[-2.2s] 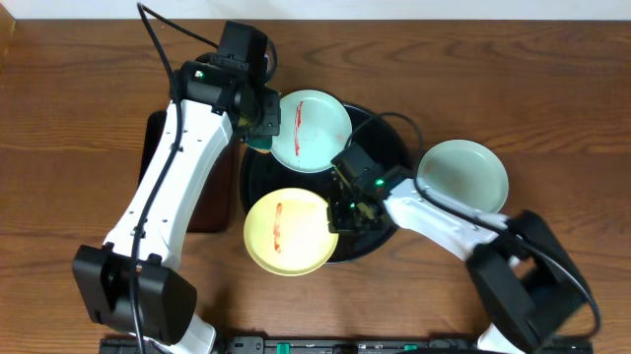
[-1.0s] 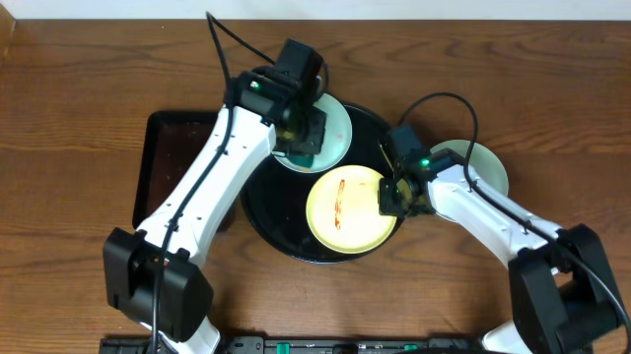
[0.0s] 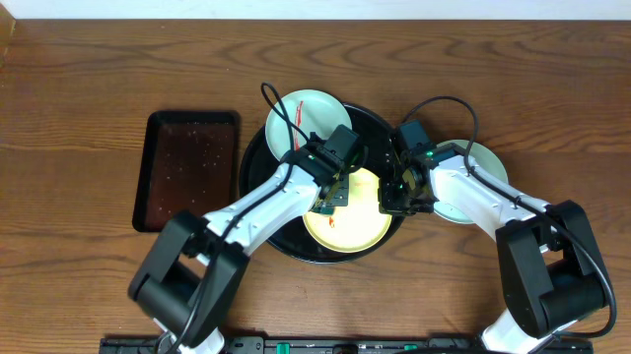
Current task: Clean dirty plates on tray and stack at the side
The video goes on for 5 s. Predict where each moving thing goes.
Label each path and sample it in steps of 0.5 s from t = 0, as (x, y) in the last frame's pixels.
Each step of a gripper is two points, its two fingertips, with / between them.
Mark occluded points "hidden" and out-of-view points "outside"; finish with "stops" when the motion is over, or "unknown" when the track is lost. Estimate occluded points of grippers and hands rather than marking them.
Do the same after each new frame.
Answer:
green and yellow sponge: (326, 203) (345, 218) (343, 217) (342, 213) (343, 213) (335, 209) (346, 208) (356, 207) (361, 208) (356, 211) (351, 214)
robot's left gripper: (323, 192)/(325, 192) (347, 210)/(349, 210) (353, 208)/(355, 208) (318, 206)/(320, 205) (355, 207)/(358, 207) (330, 200)/(332, 199) (343, 192)/(346, 192) (352, 206)/(354, 207) (367, 192)/(369, 193) (333, 207)/(335, 206) (338, 213)/(340, 212)

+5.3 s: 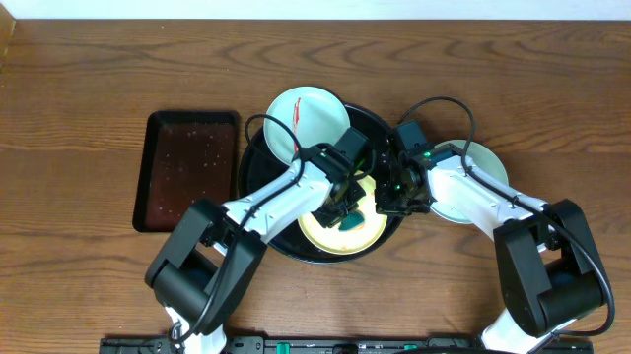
yellow plate: (342, 211) (343, 211) (344, 210) (348, 210) (347, 210) (359, 184) (382, 172) (401, 149) (413, 136) (409, 150) (425, 169)
green and yellow sponge: (348, 216) (347, 215) (349, 212) (352, 206) (316, 196) (301, 192) (301, 192) (301, 192) (301, 192) (300, 191) (288, 188)
robot's left gripper: (344, 212)/(345, 211) (323, 201)/(325, 200) (354, 207)/(356, 206) (356, 199)/(359, 198) (306, 185)/(308, 184) (297, 177)/(299, 177) (296, 176)/(299, 176) (296, 176)/(299, 176) (296, 176)/(299, 176) (296, 176)/(299, 176) (282, 173)/(284, 173)
robot's right gripper: (384, 210)/(384, 210) (382, 210)/(382, 210) (385, 210)/(385, 210) (388, 210)/(388, 210) (387, 209)/(387, 209) (404, 179)/(404, 179) (426, 165)/(426, 165) (437, 153)/(437, 153) (445, 146)/(445, 146) (438, 159)/(438, 159) (471, 172)/(471, 172)

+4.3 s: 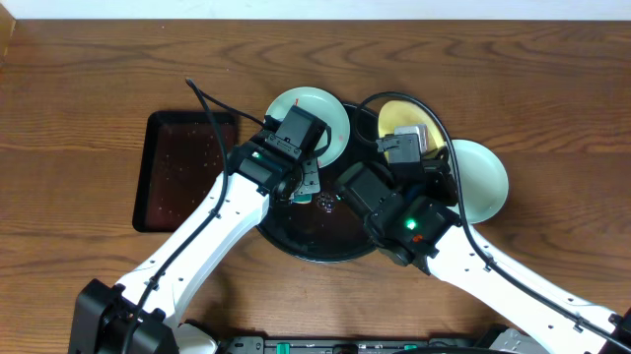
yellow plate: (414, 137) (400, 171) (454, 177) (466, 181) stops
mint green plate: (307, 128) (307, 128) (307, 128) (307, 128) (307, 128) (307, 128) (313, 143) (323, 169) (329, 185) (327, 185) (322, 185)
green and yellow sponge: (301, 192) (299, 191) (258, 180) (238, 174) (238, 174) (238, 175) (239, 175) (240, 176) (241, 176) (244, 176) (256, 181)
robot's left gripper: (296, 176)/(299, 176) (294, 176)/(296, 176) (245, 162)/(247, 161) (229, 159)/(232, 159) (229, 160)/(232, 159) (229, 161)/(231, 160) (231, 162)/(233, 161) (231, 162)/(233, 161) (231, 162)/(233, 161) (234, 162)/(237, 162) (248, 166)/(250, 165)
robot's right gripper: (445, 149)/(445, 149) (443, 168)/(443, 168) (517, 183)/(517, 183) (497, 198)/(510, 205) (465, 140)/(481, 145) (360, 130)/(375, 132) (346, 144)/(349, 144) (360, 165)/(360, 165) (361, 177)/(375, 176) (356, 167)/(363, 166) (361, 173)/(361, 173)

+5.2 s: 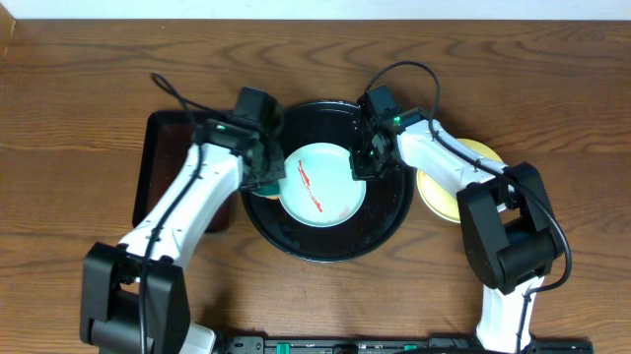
green and yellow sponge: (266, 186) (299, 188) (318, 193) (324, 191) (327, 194) (328, 193) (304, 188) (303, 186) (302, 183) (296, 192) (298, 181)
robot's left gripper: (264, 173)/(266, 172) (294, 176)/(296, 176) (314, 185)/(316, 184) (325, 181)/(327, 181) (321, 184)/(323, 183) (328, 180)/(330, 179) (301, 180)/(303, 180) (318, 186)/(320, 186) (306, 171)/(308, 171) (286, 187)/(288, 186) (309, 171)/(311, 171)

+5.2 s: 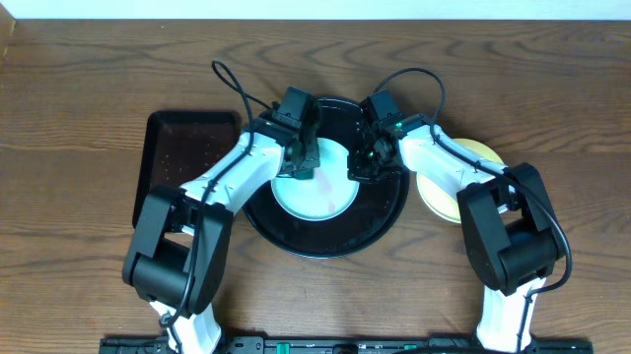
mint green plate: (314, 179) (314, 179) (345, 173) (364, 144) (371, 138) (373, 154) (375, 171) (423, 165) (460, 181) stops
green and yellow sponge: (302, 170) (261, 175) (261, 178) (261, 178) (261, 178) (261, 178) (261, 178) (261, 177) (262, 175) (212, 158) (187, 181)
robot's left gripper: (300, 158)/(302, 158) (259, 162)/(261, 161) (260, 166)/(262, 165) (260, 166)/(262, 165) (260, 166)/(262, 165) (260, 166)/(262, 165) (260, 166)/(262, 165) (260, 166)/(262, 165) (261, 163)/(263, 162) (208, 144)/(210, 143) (183, 167)/(187, 167)
robot's right gripper: (355, 178)/(355, 178) (355, 178)/(355, 178) (385, 164)/(385, 164) (398, 144)/(398, 144) (399, 137)/(399, 137) (407, 149)/(407, 149) (416, 170)/(416, 170) (483, 169)/(483, 169) (501, 201)/(504, 202) (488, 173)/(519, 188) (469, 165)/(504, 177)

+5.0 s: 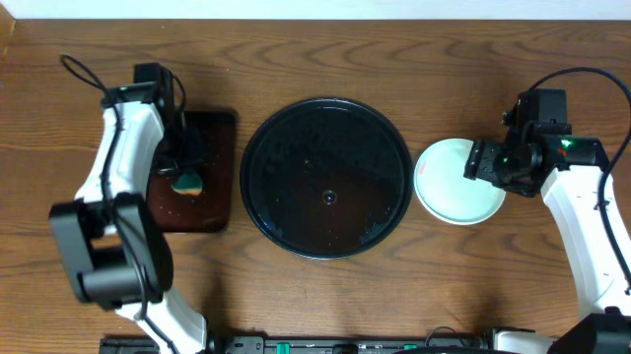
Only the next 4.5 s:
robot's left gripper: (183, 167)/(187, 167) (169, 176)/(199, 169) (137, 150)/(181, 136) (137, 150)/(181, 136) (137, 150)/(182, 136) (137, 150)/(182, 136) (137, 150)/(182, 136) (137, 150)/(182, 136) (137, 150)/(182, 136) (123, 190)/(172, 176)
robot's right gripper: (469, 165)/(504, 177) (467, 168)/(502, 179) (495, 149)/(551, 163) (536, 228)/(608, 235) (518, 212)/(592, 207) (468, 200)/(527, 191) (460, 204)/(513, 199) stops

